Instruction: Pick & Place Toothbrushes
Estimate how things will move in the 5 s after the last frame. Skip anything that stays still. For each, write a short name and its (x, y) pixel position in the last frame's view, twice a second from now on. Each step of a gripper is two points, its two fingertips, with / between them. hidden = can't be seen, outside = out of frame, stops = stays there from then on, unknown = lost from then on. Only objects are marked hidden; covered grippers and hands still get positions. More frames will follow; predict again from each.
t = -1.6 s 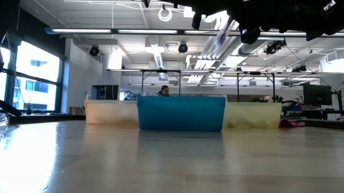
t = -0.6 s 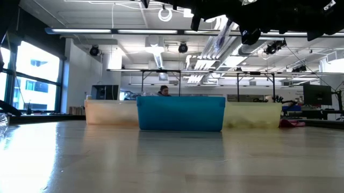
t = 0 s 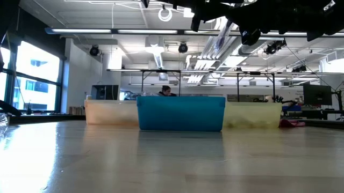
wrapped purple toothbrush: (226, 31) (226, 30) (227, 29) (232, 40) (230, 51) (230, 54) (230, 57) (232, 59) (234, 70) (231, 90) hidden
robot's left gripper: (236, 12)/(241, 2) (235, 17)/(240, 8) (211, 14)/(214, 7) (201, 35)/(203, 30) (154, 37)/(153, 32) (112, 33)/(109, 29) (95, 27)/(91, 21) (95, 28)/(91, 23) (94, 32)/(90, 27) stops
robot's right gripper: (227, 14)/(226, 14) (227, 17)/(226, 18) (225, 22)/(224, 22) (226, 34)/(226, 35) (226, 51)/(226, 52) (226, 57)/(227, 57) (228, 50)/(228, 50) (232, 55)/(232, 56) (232, 62)/(232, 62) (227, 86)/(227, 86) (227, 98)/(228, 98)

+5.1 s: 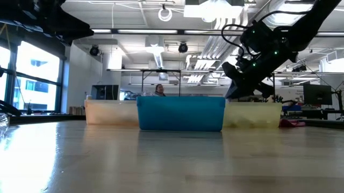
robot's left gripper: (94, 33)/(90, 28) (93, 35)/(89, 30) (93, 35)/(90, 29) (95, 26)/(92, 17) (95, 27)/(93, 16) (95, 29)/(94, 18) (119, 18)/(114, 7) (129, 27)/(120, 17) (127, 52)/(115, 47) (79, 40)/(54, 34) (84, 24)/(61, 8)
robot's right gripper: (227, 98)/(229, 98) (223, 93)/(229, 96) (216, 75)/(221, 78) (205, 55)/(207, 60) (204, 47)/(204, 54) (204, 38)/(202, 44) (204, 35)/(202, 41) (204, 35)/(202, 41) (204, 37)/(202, 44) stops

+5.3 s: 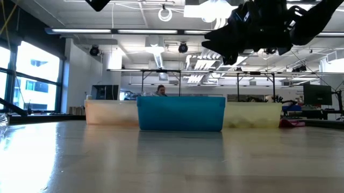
wrapped grey-purple toothbrush: (2, 127) (2, 127) (2, 127) (2, 128) (5, 128) (22, 122) (39, 116) (68, 97) (105, 71) (143, 45) (157, 35)
robot's left gripper: outside (82, 33)/(54, 15) (35, 101)/outside (9, 125)/outside (2, 156)/outside outside (38, 146)/(28, 147) (116, 82)/(114, 82) (150, 24)/(150, 22) outside outside
robot's right gripper: (204, 37)/(202, 44) (205, 32)/(202, 40) (204, 36)/(202, 43) (205, 39)/(202, 46) (205, 39)/(202, 46) (205, 39)/(202, 46) (205, 39)/(202, 46) (209, 33)/(205, 40) (224, 17)/(217, 26) (210, 14)/(208, 21) (195, 12)/(194, 24)

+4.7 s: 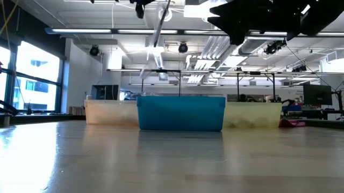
wrapped grey-purple toothbrush: (157, 35) (157, 35) (157, 35) (162, 34) (165, 35) (166, 37) (173, 57) (183, 60) (210, 63) (236, 87) (245, 100)
robot's left gripper: outside outside outside outside outside (176, 1)/(176, 1) (176, 4)/(176, 4) (175, 4)/(175, 4) (170, 8)/(170, 8) (167, 13)/(167, 13) (167, 14)/(167, 14)
robot's right gripper: (209, 11)/(208, 19) (178, 13)/(178, 25) (160, 29)/(162, 40) (160, 31)/(162, 41) (160, 34)/(162, 39) (161, 25)/(162, 27) (163, 40)/(163, 40) (169, 41)/(169, 41) (196, 49)/(196, 49) (226, 80)/(226, 80) (233, 97)/(233, 97)

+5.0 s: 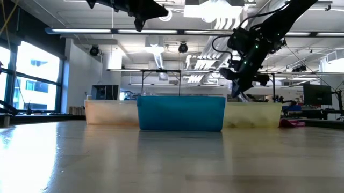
robot's left gripper: (167, 14)/(167, 14) (166, 16)/(166, 16) (166, 16)/(166, 16) (166, 18)/(166, 18) (144, 32)/(144, 32) (103, 40)/(103, 40) (59, 45)/(59, 45) outside outside outside outside
robot's right gripper: (233, 97)/(233, 97) (233, 94)/(240, 94) (214, 74)/(219, 77) (209, 69)/(209, 70) (201, 54)/(201, 54) (198, 47)/(198, 47) (196, 50)/(196, 50) stops

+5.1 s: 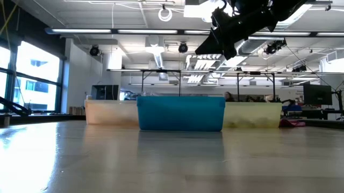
wrapped green toothbrush: hidden hidden hidden hidden (21, 67) (66, 30) (111, 19) (137, 14) (153, 16) (163, 20) (169, 25)
robot's left gripper: outside outside outside outside outside (47, 49)/(47, 49) (115, 26)/(115, 25) (136, 30)/(136, 30) (157, 21)/(157, 20) (162, 33)/(162, 33) (170, 36)/(170, 36)
robot's right gripper: (196, 53)/(196, 53) (196, 53)/(196, 53) (196, 53)/(196, 53) (196, 53)/(196, 53) (196, 52)/(196, 52) (195, 49)/(195, 49) (193, 45)/(193, 45) (189, 33)/(189, 33) (185, 20)/(185, 20) (173, 8)/(174, 13) (171, 10)/(171, 18)

